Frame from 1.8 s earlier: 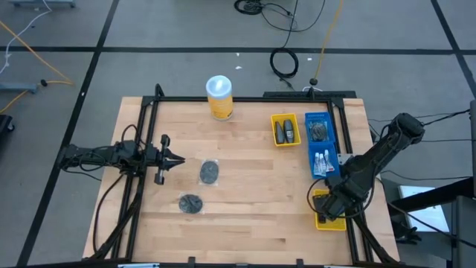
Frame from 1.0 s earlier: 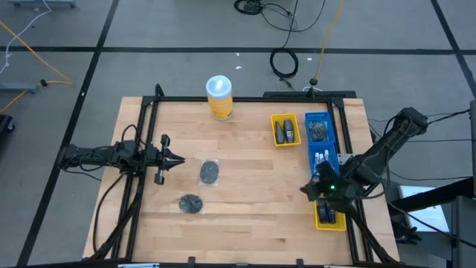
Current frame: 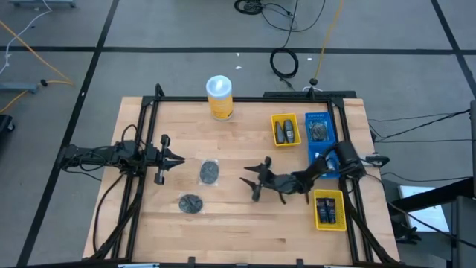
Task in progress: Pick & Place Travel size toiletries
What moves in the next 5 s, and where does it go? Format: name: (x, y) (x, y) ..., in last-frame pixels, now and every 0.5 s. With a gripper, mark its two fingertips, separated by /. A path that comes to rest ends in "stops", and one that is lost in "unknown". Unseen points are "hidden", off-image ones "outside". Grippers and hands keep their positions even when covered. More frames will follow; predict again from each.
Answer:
dark round item in clear wrapper: (209, 172) (209, 172) (209, 172) (209, 172) (209, 172) (211, 170) (219, 172) (230, 180) (240, 181) (252, 168) (297, 133)
robot's left gripper: (185, 160)/(185, 162) (185, 159)/(185, 161) (183, 148)/(183, 150) (196, 157)/(197, 161) (208, 174)/(206, 184) (210, 180)/(209, 185) (215, 180)/(215, 180) (229, 186)/(229, 187) (233, 185)/(233, 185) (229, 166)/(228, 174) (223, 172)/(224, 179)
robot's right gripper: (241, 177)/(245, 168) (239, 180)/(242, 171) (239, 180)/(242, 171) (239, 179)/(243, 170) (239, 179)/(243, 170) (240, 179)/(243, 171) (240, 179)/(243, 171) (237, 189)/(239, 179) (232, 189)/(233, 183) (251, 170)/(251, 168) (301, 122)/(302, 121)

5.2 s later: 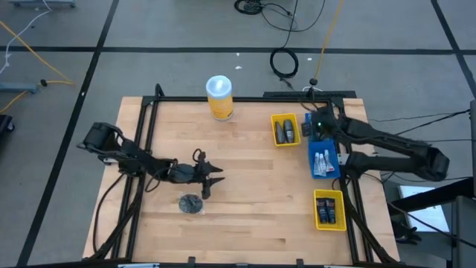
dark round item in clear wrapper: (191, 203) (191, 203) (191, 203) (191, 203) (191, 203) (191, 203) (191, 203) (191, 203) (192, 204) (192, 204) (206, 199)
robot's left gripper: (224, 172)/(225, 178) (224, 173)/(225, 179) (225, 174)/(225, 180) (225, 173)/(225, 179) (225, 172)/(225, 179) (225, 173)/(225, 180) (225, 173)/(225, 180) (221, 191)/(219, 197) (198, 187)/(197, 199) (200, 195)/(198, 201) (220, 185)/(220, 186)
robot's right gripper: (313, 119)/(315, 119) (312, 122)/(315, 121) (312, 122)/(318, 121) (323, 118)/(326, 117) (314, 124)/(314, 124) (317, 120)/(317, 120) (316, 117)/(316, 117) (281, 144)/(281, 144) (272, 155)/(272, 155) (270, 157)/(270, 156) (269, 162)/(269, 161)

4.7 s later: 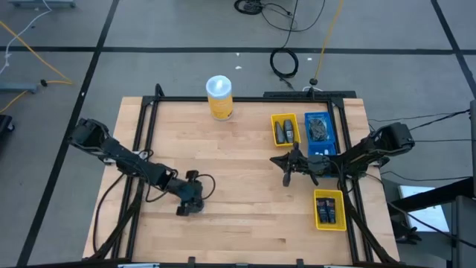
dark round item in clear wrapper: (193, 204) (215, 195) (237, 186) (255, 169) (272, 153) (289, 141) (305, 137) (320, 133) hidden (324, 128) (324, 128)
robot's left gripper: (202, 198)/(201, 200) (228, 176)/(228, 176) (241, 178)/(242, 179) (243, 178)/(243, 179) (224, 168)/(224, 171) (225, 172)/(226, 175) stops
robot's right gripper: (270, 158)/(270, 158) (264, 166)/(265, 163) (248, 182)/(249, 169) (241, 185)/(241, 179) (254, 172)/(254, 169) (307, 129)/(307, 126) (320, 125)/(320, 123) (325, 124)/(325, 122) (321, 124)/(321, 122) (319, 122)/(320, 113) (320, 118)/(323, 114)

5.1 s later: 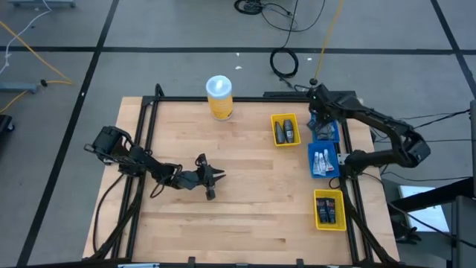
robot's left gripper: (226, 172)/(226, 175) (226, 172)/(226, 175) (226, 173)/(226, 176) (226, 173)/(226, 176) (226, 173)/(226, 176) (226, 173)/(226, 176) (226, 169)/(226, 172) (226, 168)/(226, 171) (225, 169)/(226, 172) (204, 165)/(204, 166) (197, 161)/(197, 162)
robot's right gripper: (321, 117)/(322, 116) (322, 123)/(322, 123) (318, 126)/(318, 126) (314, 126)/(314, 126) (310, 120)/(311, 120) (293, 146)/(293, 146) (299, 151)/(299, 151) (294, 159)/(294, 159) (294, 164)/(294, 164) stops

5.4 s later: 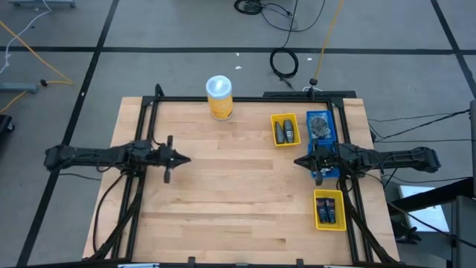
robot's left gripper: (191, 161)/(191, 161) (191, 159)/(191, 159) (189, 157)/(189, 158) (186, 152)/(186, 153) stops

